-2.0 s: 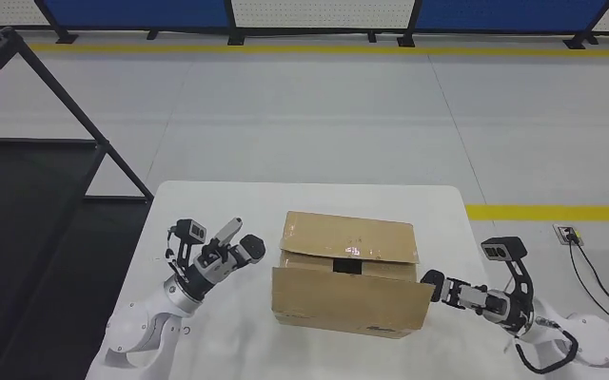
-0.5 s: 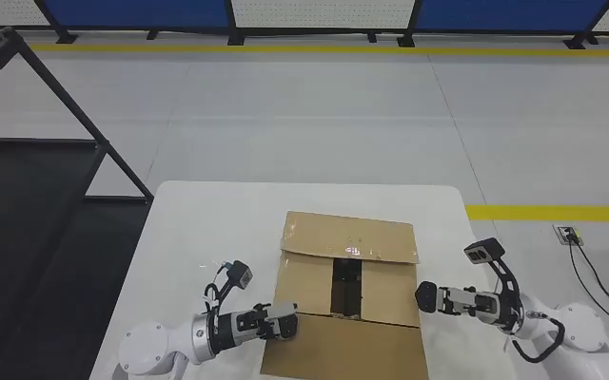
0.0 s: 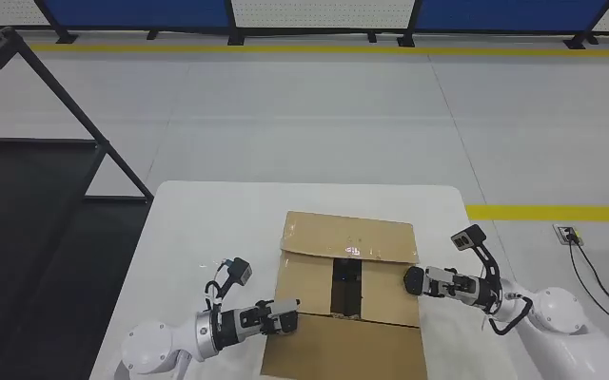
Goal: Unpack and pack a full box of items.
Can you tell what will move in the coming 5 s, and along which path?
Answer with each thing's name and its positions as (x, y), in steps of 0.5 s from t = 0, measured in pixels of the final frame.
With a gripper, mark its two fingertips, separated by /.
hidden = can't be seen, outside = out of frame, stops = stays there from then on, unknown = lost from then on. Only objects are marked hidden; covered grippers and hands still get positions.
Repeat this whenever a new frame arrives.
robot's left gripper: (294, 314)/(296, 300) (279, 296)/(263, 281) (260, 290)/(228, 278) (256, 290)/(222, 275) (266, 292)/(238, 275) (262, 292)/(229, 276) (265, 290)/(234, 272) (241, 259)/(208, 246) (246, 262)/(215, 248) (237, 256)/(203, 243) (231, 254)/(195, 242)
robot's right gripper: (430, 271)/(405, 279) (427, 258)/(401, 266) (431, 220)/(400, 229) (420, 204)/(397, 217) (400, 171)/(383, 196) (382, 168)/(378, 200) (390, 172)/(381, 199) (368, 236)/(366, 251) (345, 246)/(352, 260) (323, 250)/(338, 267) (319, 247)/(326, 264)

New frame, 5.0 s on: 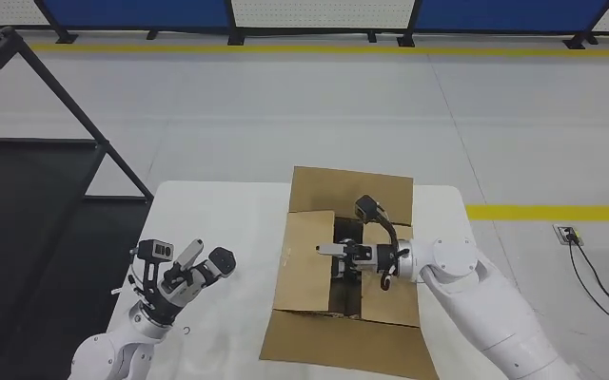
robot's left gripper: (231, 254)/(195, 242) (223, 259)/(182, 256) (215, 263)/(172, 262) (189, 254)/(135, 261) (170, 256)/(96, 272) (161, 250)/(86, 260) (154, 253)/(84, 253) (198, 267)/(148, 250) (224, 280)/(196, 254) (225, 284)/(213, 254) (218, 268)/(192, 241)
robot's right gripper: (319, 247)/(326, 264) (298, 237)/(295, 255) (278, 238)/(281, 256) (236, 244)/(257, 259) (219, 242)/(251, 258) (228, 226)/(258, 243) (223, 234)/(262, 245) (227, 229)/(263, 244) (238, 222)/(267, 238) (305, 207)/(311, 220) (340, 220)/(335, 230)

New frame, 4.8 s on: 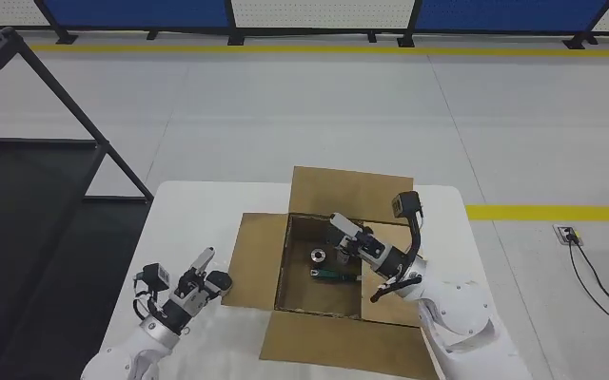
robot's left gripper: (225, 277)/(208, 247) (206, 261)/(169, 236) (219, 249)/(167, 221) (268, 255)/(256, 213) (293, 270)/(299, 233) (255, 282)/(259, 240) (248, 292)/(252, 252) (250, 294)/(253, 253) (244, 273)/(241, 237) (312, 268)/(326, 230) (338, 268)/(358, 229)
robot's right gripper: (334, 217)/(331, 227) (344, 224)/(339, 234) (367, 230)/(355, 236) (403, 247)/(382, 249) (415, 243)/(388, 244) (420, 245)/(390, 246) (410, 239)/(382, 241) (411, 238)/(383, 241) (414, 237)/(385, 240) (463, 262)/(417, 251) (473, 266)/(425, 255)

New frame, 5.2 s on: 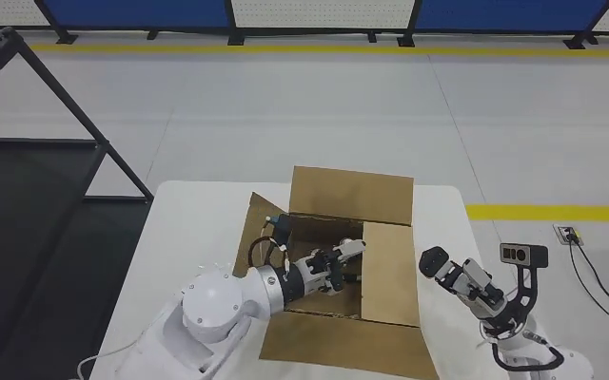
robot's left gripper: (337, 276)/(364, 241) (341, 287)/(376, 257) (353, 281)/(391, 255) (382, 264)/(425, 242) (414, 251)/(462, 234) (423, 258)/(470, 244) (438, 260)/(487, 245) (446, 254)/(495, 237) (379, 224)/(415, 209) (344, 241)/(369, 234) (297, 230)/(292, 216)
robot's right gripper: (471, 264)/(423, 254) (520, 270)/(451, 250) (548, 290)/(468, 261) (546, 322)/(461, 279) (583, 351)/(487, 301) (582, 352)/(484, 300) (548, 369)/(472, 318) (497, 318)/(462, 297) (493, 305)/(464, 295) (494, 302)/(465, 295) (471, 297)/(455, 298)

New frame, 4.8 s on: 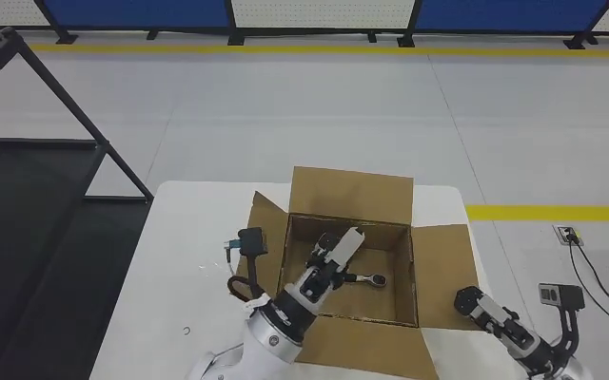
robot's left gripper: (339, 239)/(357, 231) (227, 239)/(197, 224) (158, 258)/(105, 257) (141, 277)/(73, 283) (141, 276)/(73, 283) (131, 271)/(55, 274) (147, 266)/(81, 265) (150, 265)/(85, 264) (150, 265)/(85, 264) (150, 265)/(85, 264) (137, 259)/(66, 256)
robot's right gripper: (483, 299)/(460, 293) (470, 297)/(457, 302) (456, 295)/(445, 287) (365, 277)/(388, 269) (364, 276)/(388, 268) (366, 260)/(405, 253) (413, 267)/(445, 273) (417, 267)/(442, 276) (395, 267)/(431, 264) (333, 273)/(387, 250) (309, 248)/(361, 239)

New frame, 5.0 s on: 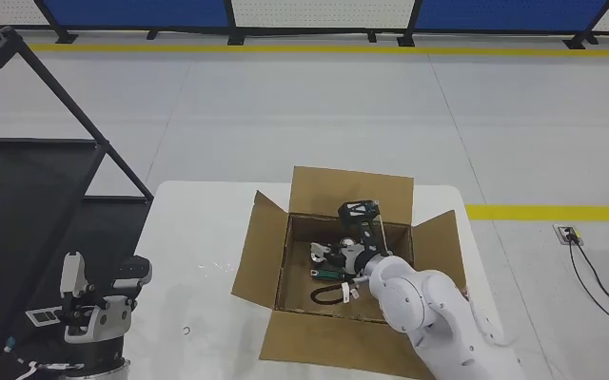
spray can: (346, 251) (346, 251) (346, 251) (346, 251) (346, 249) (357, 248) (370, 248) (402, 222) (439, 189) (482, 180) (530, 186)
robot's left gripper: (137, 259)/(66, 256) (137, 259)/(67, 256) (152, 271)/(88, 256) (150, 271)/(84, 255) (150, 271)/(84, 255) (150, 271)/(84, 255) (150, 271)/(84, 255) (150, 271)/(84, 255) (150, 271)/(84, 255) (143, 273)/(70, 258) (167, 291)/(114, 274)
robot's right gripper: (309, 248)/(361, 239) (315, 249)/(365, 241) (323, 252)/(372, 245) (328, 251)/(362, 247) (335, 248)/(350, 246) (345, 247)/(361, 242) (365, 251)/(381, 245) (360, 253)/(377, 247) (395, 206)/(413, 198) (525, 167)/(546, 163) (563, 189)/(585, 187)

